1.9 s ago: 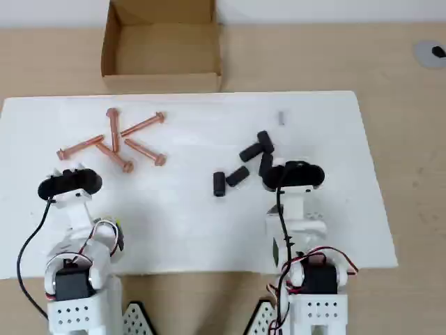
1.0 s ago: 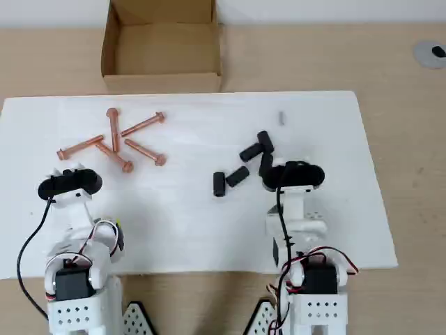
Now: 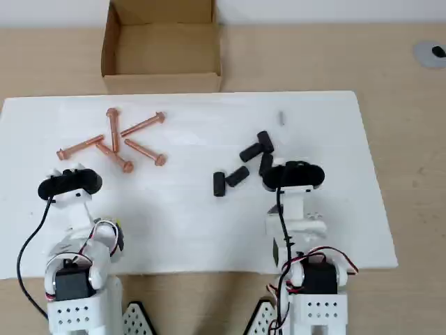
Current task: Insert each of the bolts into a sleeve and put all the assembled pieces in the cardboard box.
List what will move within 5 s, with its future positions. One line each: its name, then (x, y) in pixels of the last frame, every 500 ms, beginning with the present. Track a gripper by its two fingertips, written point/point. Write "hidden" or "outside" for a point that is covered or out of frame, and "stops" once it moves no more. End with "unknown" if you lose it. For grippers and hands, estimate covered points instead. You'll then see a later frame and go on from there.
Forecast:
copper bolt: (115, 158) (115, 158) (115, 158) (115, 158) (115, 158) (115, 158) (115, 158) (115, 158) (115, 158) (115, 158) (117, 167)
left gripper: (95, 224)/(117, 219) (89, 215)/(112, 208) (82, 205)/(107, 197) (78, 194)/(101, 176) (75, 179)/(93, 140) (65, 173)/(75, 139) (56, 167)/(57, 138) (62, 165)/(62, 137) (71, 163)/(71, 137) (74, 163)/(74, 138) (73, 158)/(73, 145)
right gripper: (280, 203)/(298, 203) (281, 200)/(299, 200) (281, 198)/(300, 198) (283, 181)/(303, 180) (287, 143)/(308, 140) (267, 152)/(288, 142) (247, 162)/(268, 145) stops

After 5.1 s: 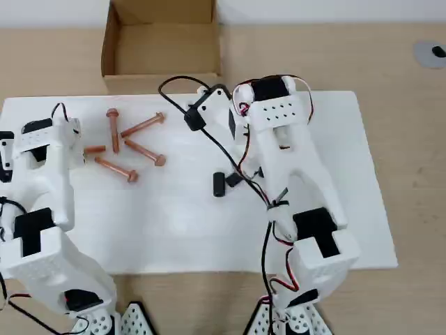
copper bolt: (81, 151) (71, 151) (72, 156) (78, 180) (83, 196) (84, 198) (84, 198) (83, 193) (82, 183) (77, 166) (58, 128)
black sleeve: (219, 184) (219, 184) (219, 184) (219, 184) (219, 184) (219, 185) (222, 186) (223, 183) (222, 175) (221, 170) hidden
black sleeve: (238, 176) (238, 176) (238, 176) (238, 176) hidden hidden hidden hidden hidden hidden (272, 200)
left gripper: (73, 156)/(73, 147) (62, 156)/(63, 147) (64, 153)/(71, 148) (73, 179)/(82, 177) (79, 198)/(88, 197) (79, 199)/(88, 198) (79, 199)/(88, 198) (79, 194)/(88, 194) (77, 183)/(87, 183) (72, 165)/(82, 165) (53, 127)/(63, 125)
right gripper: (246, 164)/(268, 147) (246, 164)/(268, 147) (238, 169)/(262, 154) (223, 177)/(246, 165) (212, 183)/(234, 173) (210, 185)/(232, 177) (214, 187)/(231, 181) (216, 185)/(229, 180) (215, 178)/(228, 173) (216, 162)/(228, 157) (218, 124)/(232, 118)

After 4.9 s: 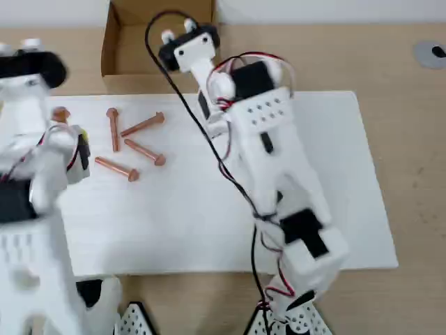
copper bolt: (61, 130) (43, 122) (60, 123) (104, 140) (137, 167) (148, 178) (160, 172) (163, 174) (167, 179) (176, 191) (198, 165)
black sleeve: hidden (216, 116) (206, 143) (184, 182) (177, 189) (177, 189) (177, 191) (177, 191) (177, 192) (180, 195) (199, 169)
left gripper: (56, 128)/(67, 128) (39, 123)/(49, 114) (55, 124)/(67, 114) (99, 141)/(113, 133) (132, 167)/(147, 159) (141, 176)/(157, 174) (151, 167)/(168, 164) (154, 166)/(171, 164) (157, 171)/(172, 170) (155, 167)/(181, 172) (131, 173)/(162, 176)
right gripper: (220, 126)/(233, 120) (210, 117)/(225, 110) (196, 148)/(213, 137) (171, 185)/(188, 174) (166, 193)/(183, 182) (165, 195)/(182, 182) (166, 196)/(183, 183) (166, 196)/(183, 184) (166, 197)/(183, 184) (169, 199)/(185, 186) (187, 168)/(204, 158)

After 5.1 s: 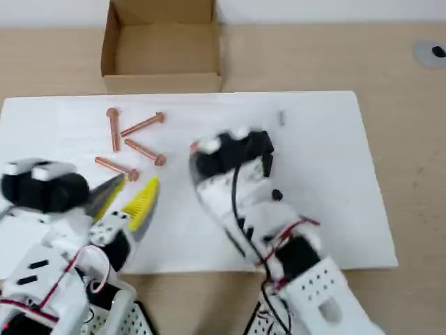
copper bolt: (203, 158) (190, 56) hidden hidden hidden (160, 77) stops
copper bolt: (114, 129) (114, 129) (114, 129) (114, 129) (114, 129) (114, 129) (114, 129) (114, 129) (114, 129) (120, 135) (112, 115)
copper bolt: (144, 124) (144, 124) (144, 124) (144, 124) (144, 124) (144, 124) (144, 124) (144, 124) (144, 124) (149, 130) (151, 131)
black sleeve: (204, 162) (190, 58) (184, 48) (180, 43) hidden hidden hidden hidden hidden hidden hidden
left gripper: (125, 175)/(157, 177) (77, 170)/(111, 165) (84, 177)/(118, 175) (87, 181)/(120, 179) (83, 179)/(115, 173) (82, 173)/(112, 164) (90, 149)/(115, 138) (97, 126)/(117, 112) (105, 126)/(122, 117) (114, 130)/(125, 127) (108, 109)/(117, 108)
right gripper: (192, 161)/(209, 151) (178, 61)/(197, 54) (174, 51)/(192, 45) (174, 43)/(192, 37) (181, 38)/(203, 31) (189, 34)/(215, 27) (203, 38)/(229, 32) (216, 42)/(244, 37) stops

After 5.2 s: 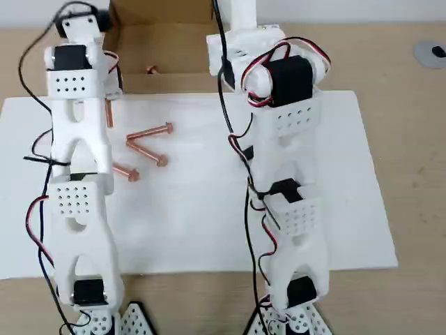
copper bolt: (108, 104) (110, 115) (112, 127) (114, 137) (114, 143) (114, 144) (114, 148) (114, 149) (98, 149) (84, 155) (71, 164)
black sleeve: hidden hidden hidden (266, 165) (266, 165) (266, 165) (266, 165) (266, 165) (268, 164) (265, 154) (268, 131)
black sleeve: (251, 152) (251, 152) (251, 152) (251, 152) (251, 152) (251, 152) (251, 152) (251, 152) (250, 152) (248, 149) (244, 144)
left gripper: (103, 98)/(112, 97) (105, 110)/(115, 109) (108, 121)/(117, 121) (109, 132)/(119, 132) (109, 137)/(119, 137) (109, 138)/(119, 138) (109, 141)/(120, 141) (109, 143)/(120, 143) (94, 145)/(106, 141) (79, 150)/(91, 148) (63, 159)/(77, 155)
right gripper: (219, 40)/(247, 36) (233, 77)/(260, 72) (247, 113)/(274, 109) (258, 145)/(284, 142) (256, 159)/(280, 156) (255, 164)/(278, 161) (256, 165)/(276, 163) (258, 165)/(273, 163) (261, 162)/(275, 162) (258, 152)/(272, 152) (253, 122)/(267, 120)

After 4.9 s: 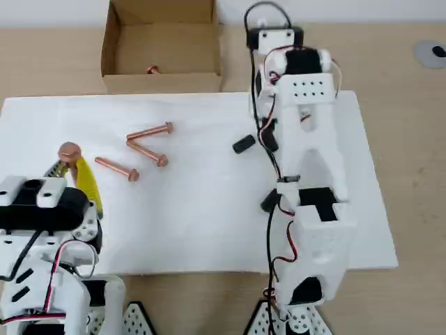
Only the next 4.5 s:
copper bolt: (75, 166) (59, 157) (56, 151) (79, 150) (82, 150) (82, 150) (107, 153) (131, 156) (146, 161) (155, 165)
black sleeve: (268, 131) hidden hidden (208, 41) (227, 110) (213, 170) (191, 188) (175, 194) (171, 196) (172, 196)
left gripper: (67, 160)/(81, 157) (49, 153)/(62, 147) (46, 149)/(58, 140) (70, 146)/(83, 138) (72, 146)/(85, 138) (72, 146)/(85, 138) (98, 148)/(111, 143) (122, 151)/(136, 146) (135, 155)/(151, 151) (144, 158)/(161, 155)
right gripper: (261, 128)/(275, 127) (221, 97)/(236, 93) (195, 63)/(211, 57) (198, 47)/(217, 38) (217, 115)/(235, 108) (202, 176)/(220, 167) (180, 193)/(199, 182) (164, 198)/(182, 184) (162, 201)/(177, 185) (163, 201)/(175, 182)

